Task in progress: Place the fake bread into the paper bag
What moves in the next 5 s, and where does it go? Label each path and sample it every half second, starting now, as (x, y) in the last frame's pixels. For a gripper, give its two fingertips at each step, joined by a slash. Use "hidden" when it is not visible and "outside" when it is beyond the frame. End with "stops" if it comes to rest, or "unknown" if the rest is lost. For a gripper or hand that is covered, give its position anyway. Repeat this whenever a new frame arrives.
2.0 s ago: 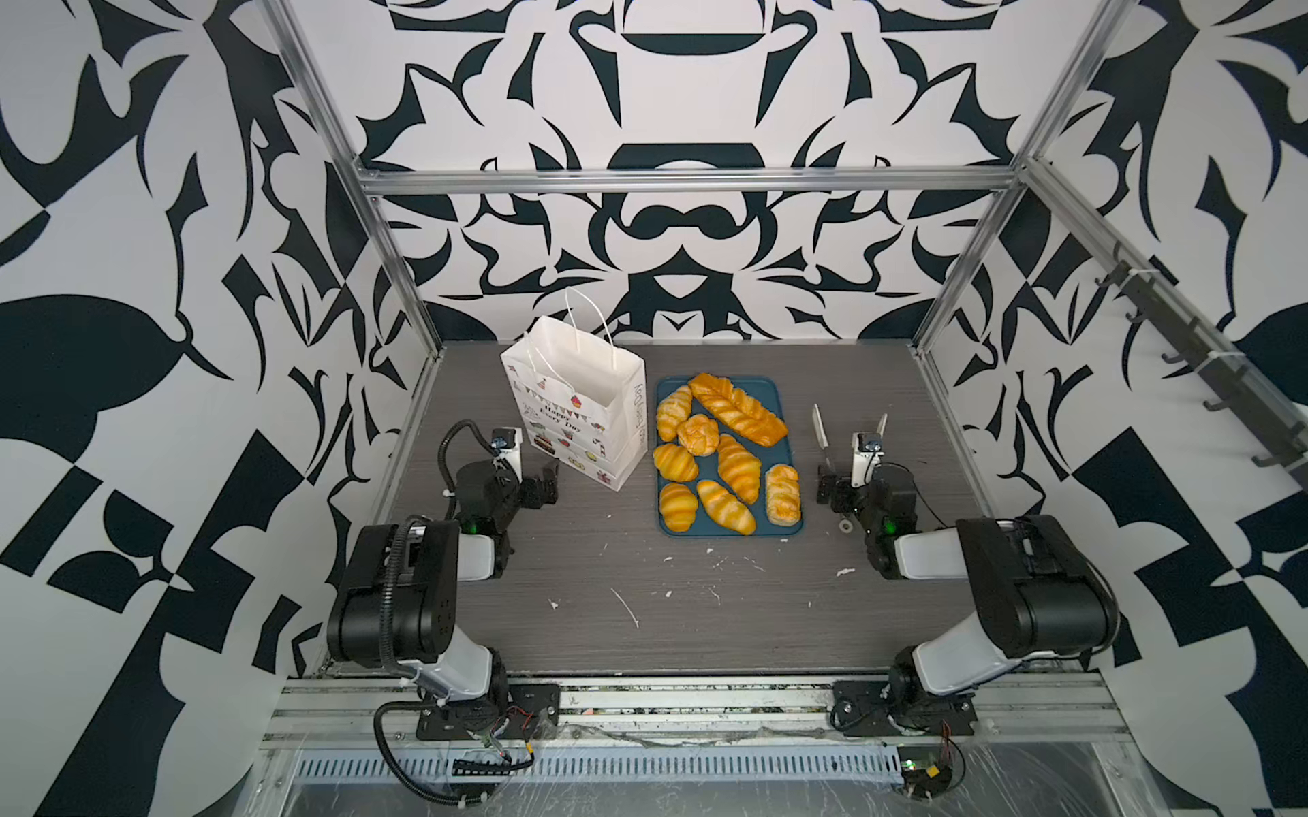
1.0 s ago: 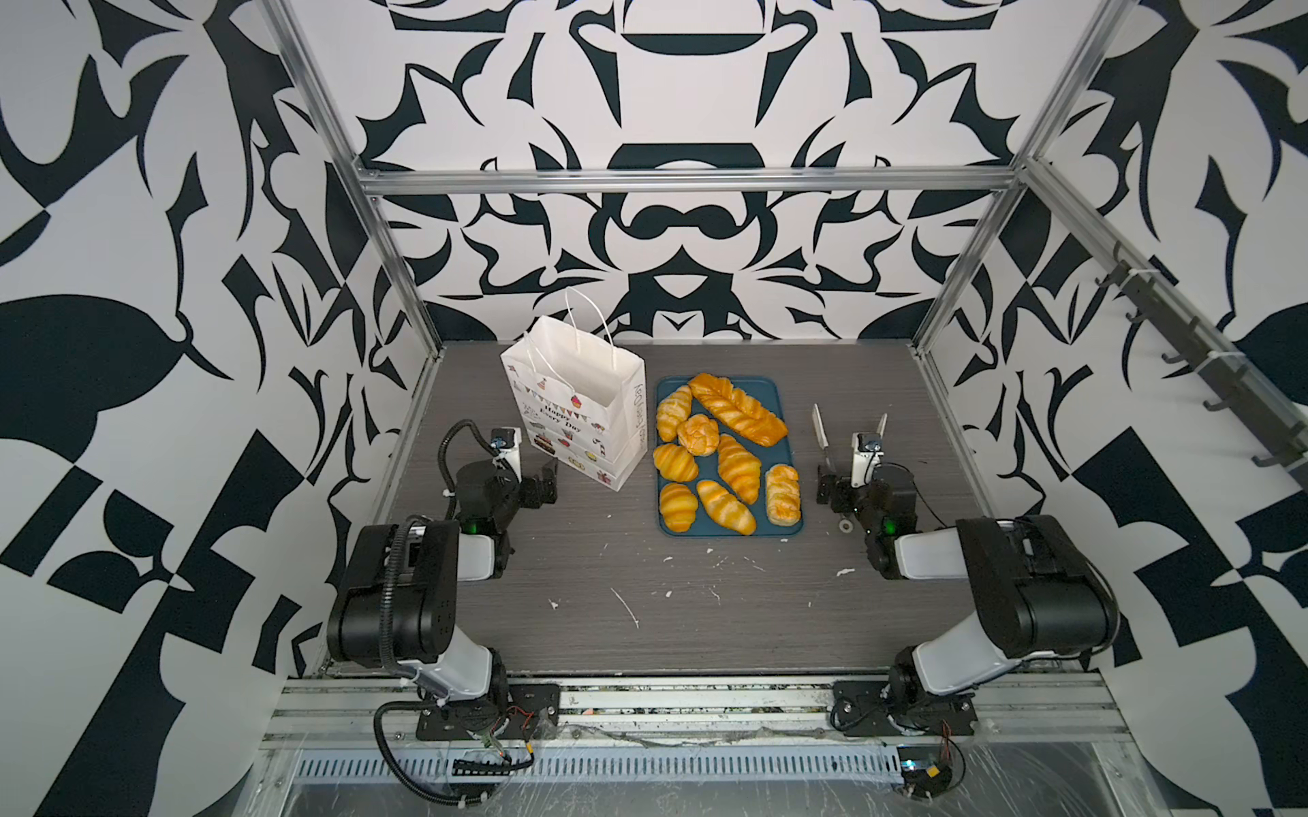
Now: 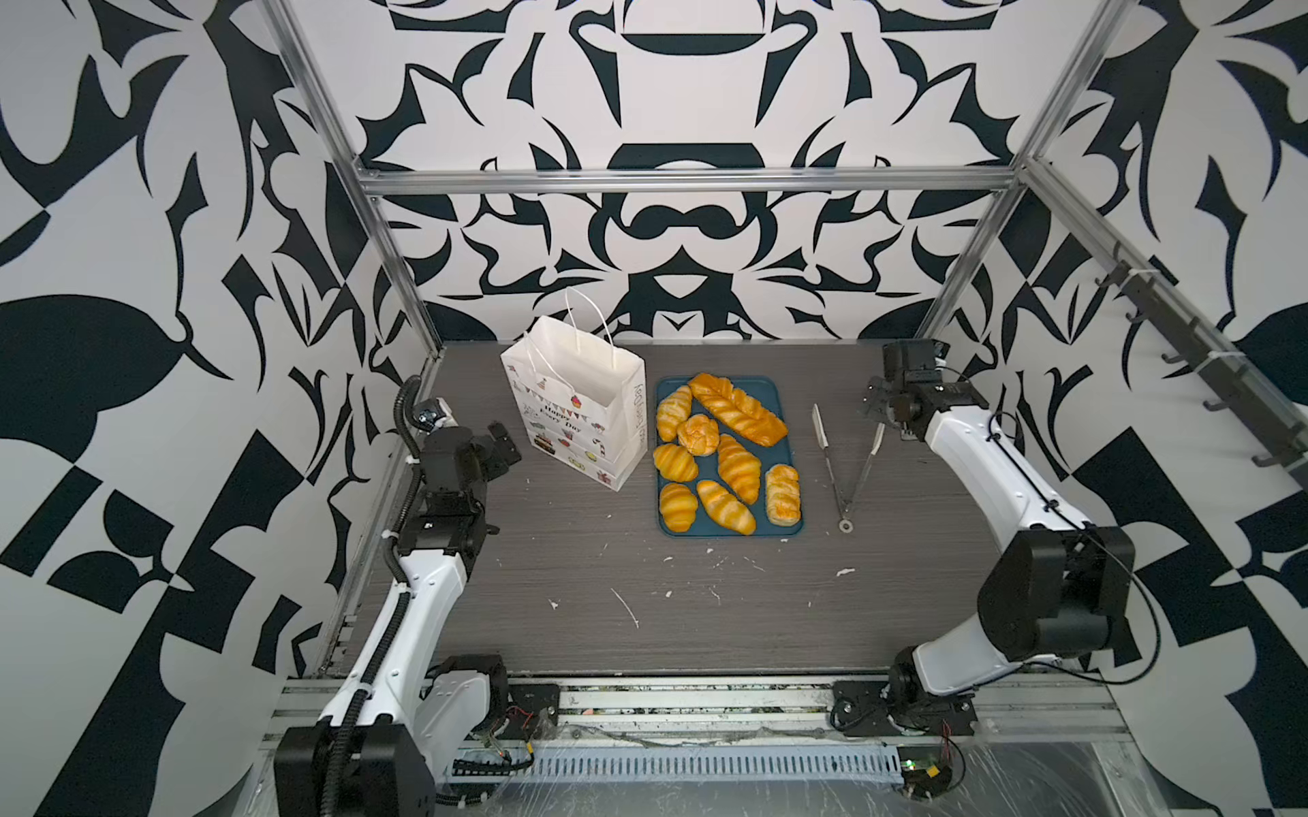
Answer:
robot's left gripper: (448, 449)/(499, 423) (456, 379)/(507, 350) (474, 364)/(523, 334) (494, 369)/(539, 340) (508, 366)/(553, 339) (516, 365)/(561, 340) stops
robot's right gripper: (880, 404)/(935, 426) (846, 446)/(900, 459) (822, 482)/(870, 495) (823, 492)/(870, 505) (826, 491)/(867, 502) (830, 492)/(864, 501) (834, 493)/(860, 500) (836, 493)/(859, 499) (831, 491)/(866, 500) (829, 483)/(862, 491) (833, 482)/(861, 489)

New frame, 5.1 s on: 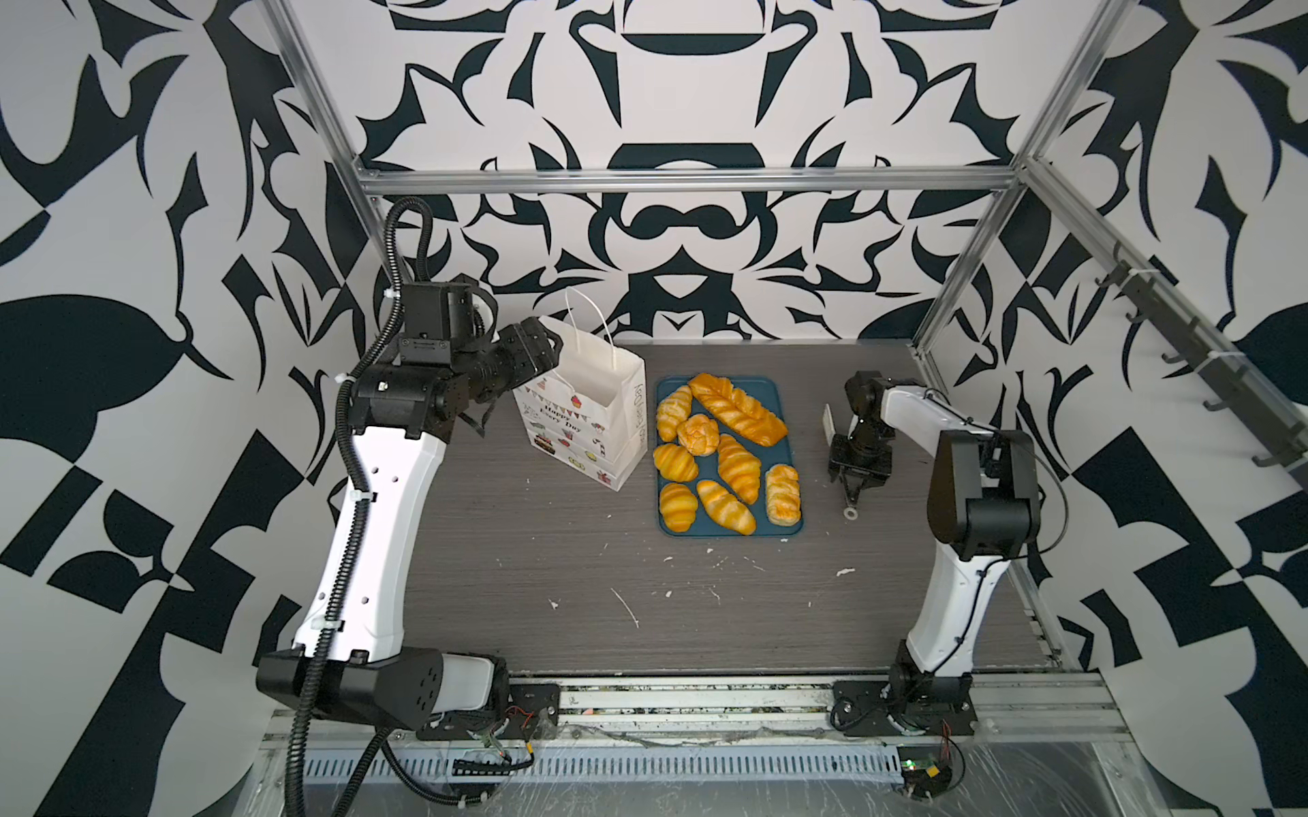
metal tongs with white tips: (850, 451) (856, 435) (867, 423) (850, 390) (836, 387) (821, 383) (803, 387) (783, 396) (767, 402) stops
robot's left gripper: (523, 365)/(563, 342) (524, 358)/(563, 335) (522, 353)/(561, 331) (532, 367)/(566, 346) (545, 372)/(565, 360) (544, 364)/(544, 363) (533, 357)/(534, 356) (540, 359)/(541, 359) stops
robot's right gripper: (834, 480)/(862, 487) (840, 463)/(864, 470) (851, 451)/(874, 457) (837, 415)/(861, 420) (820, 402)/(843, 406) (809, 406)/(831, 409) (790, 412)/(810, 414) (770, 425)/(788, 426) (762, 427)/(782, 425) (770, 423)/(793, 423) (771, 425)/(794, 425)

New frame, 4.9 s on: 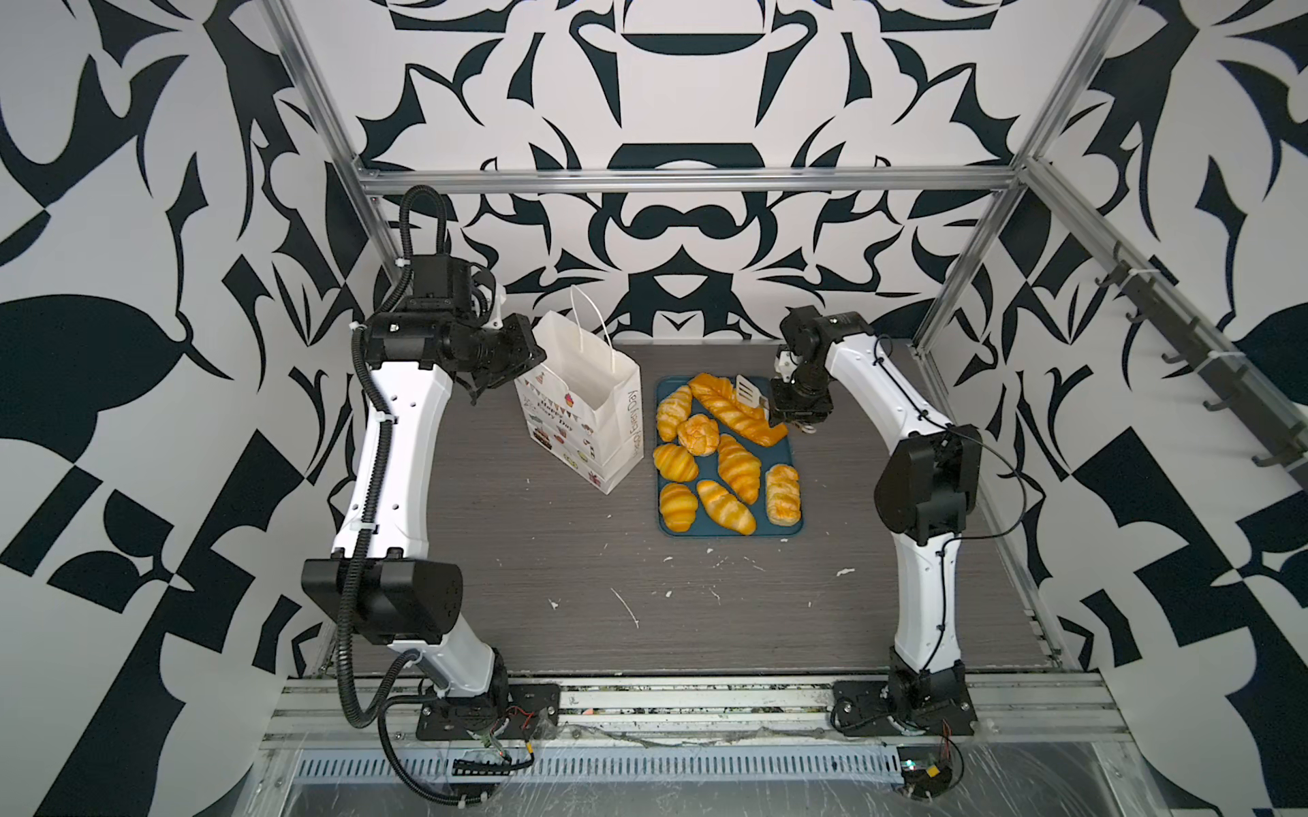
metal tongs with white tips: (773, 402) (779, 402) (776, 406) (774, 409) (775, 409) (782, 406) (782, 393) (774, 365) (753, 333) (723, 307) (665, 312)
long baguette loaf: (738, 408) (738, 408) (737, 408) (736, 408) (737, 408) (741, 407) (739, 389) (726, 351) (697, 309) (656, 271) (592, 275)
robot's right gripper: (771, 424)/(795, 424) (773, 424)/(795, 426) (770, 424)/(791, 427) (768, 434)/(788, 436) (769, 433)/(783, 435) (777, 427)/(788, 429) (783, 420)/(793, 422) (772, 387)/(781, 389) (750, 358)/(759, 360) (718, 334)/(726, 335) (660, 339)/(667, 341)

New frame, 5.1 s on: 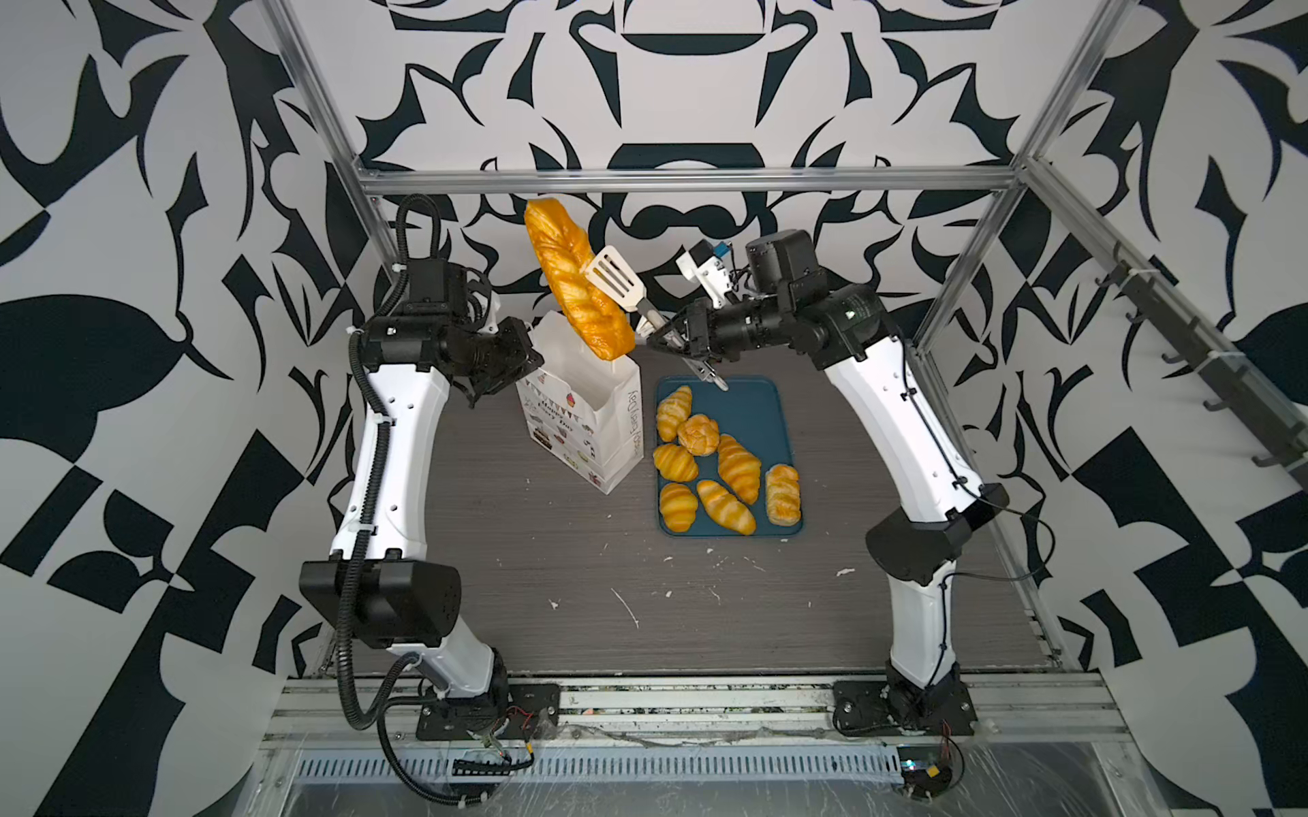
metal tongs with white tips: (652, 315) (625, 324) (625, 347) (631, 358) (636, 364) (636, 357) (638, 347) (681, 302) (742, 321) (750, 372) (749, 406)
long baguette loaf: (578, 278) (553, 290) (560, 319) (570, 335) (574, 345) (583, 379) (597, 433) stops
robot's right gripper: (648, 343)/(655, 345) (621, 350)/(627, 353) (618, 369)/(625, 372) (630, 382)/(639, 384) (633, 387)/(645, 389) (632, 387)/(647, 389) (633, 373)/(648, 375) (674, 331)/(688, 334) (729, 344)/(743, 349) (739, 398)/(755, 402) (742, 440)/(759, 444)

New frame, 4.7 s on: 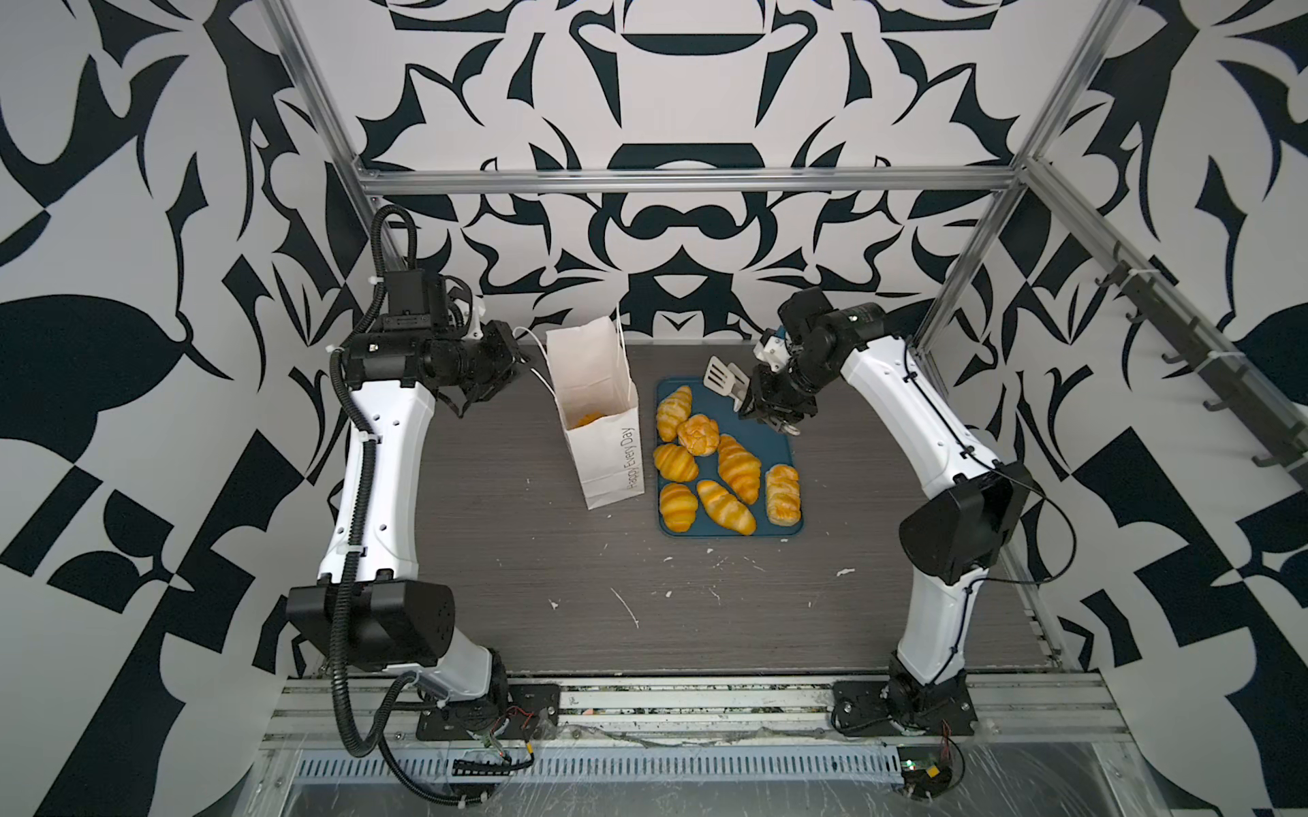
metal tongs with white tips: (750, 394) (749, 413) (746, 426) (743, 430) (743, 429) (744, 427) (751, 415) (758, 379) (753, 335) (736, 310) (699, 296)
round knotted bun: (699, 435) (699, 435) (699, 435) (699, 435) (699, 434) (699, 431) (704, 415) (708, 369) (698, 311) (676, 278) (627, 257)
robot's right gripper: (740, 417)/(757, 421) (740, 442)/(758, 446) (737, 447)/(755, 451) (735, 452)/(754, 455) (733, 451)/(751, 453) (735, 449)/(746, 450) (746, 436)/(755, 437) (749, 404)/(758, 405) (745, 352)/(754, 355) (725, 334)/(733, 337) (689, 324)/(696, 327)

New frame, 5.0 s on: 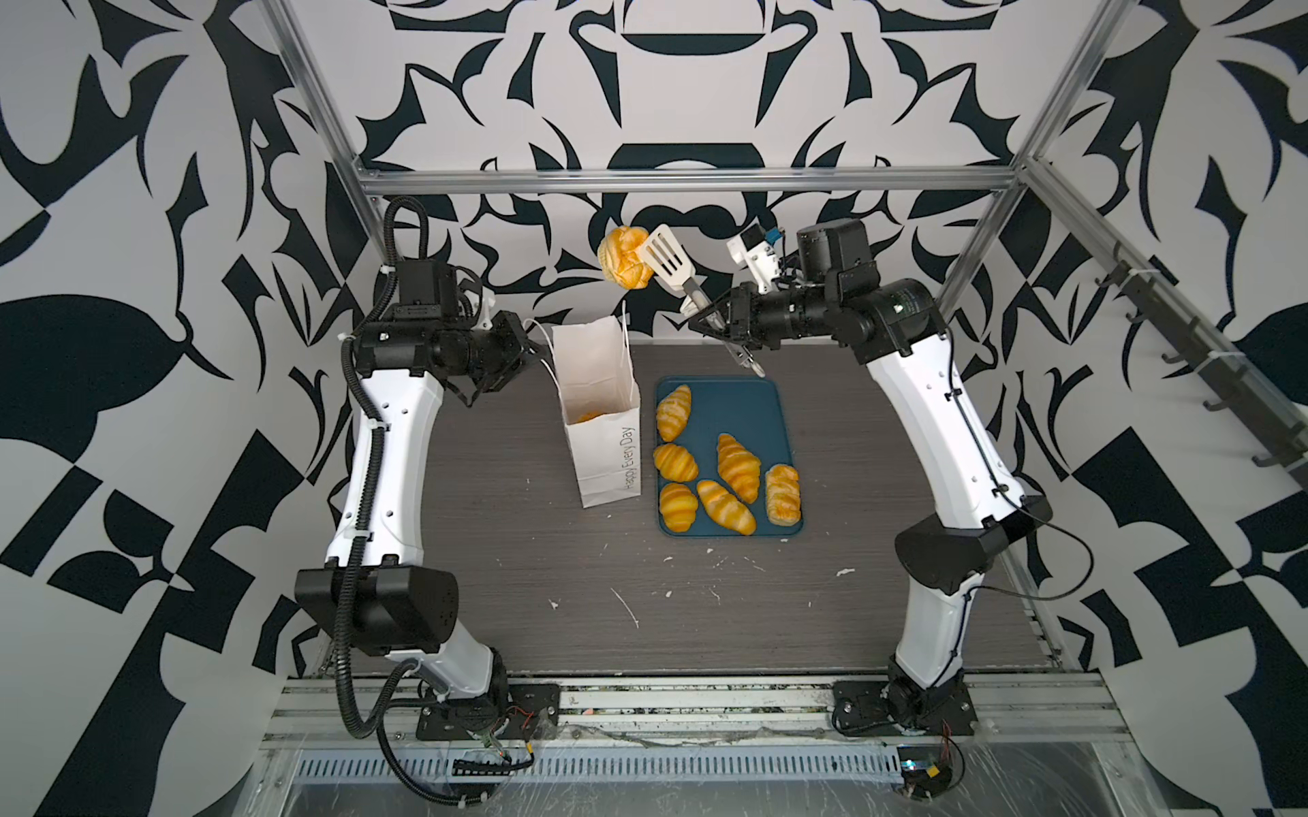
metal tongs with white tips: (699, 296) (660, 313) (648, 344) (650, 370) (659, 379) (663, 379) (662, 375) (668, 359) (684, 326) (723, 310) (730, 364)
round knotted bun: (627, 257) (578, 278) (572, 316) (579, 348) (594, 360) (600, 361) (603, 379) (609, 407) stops
robot's right gripper: (689, 324)/(696, 327) (650, 345)/(657, 347) (641, 372)/(648, 374) (643, 402)/(652, 404) (657, 406)/(666, 407) (660, 406)/(671, 408) (656, 400)/(669, 403) (652, 385)/(665, 387) (670, 350)/(683, 353) (714, 334)/(725, 340) (719, 383)/(732, 391)

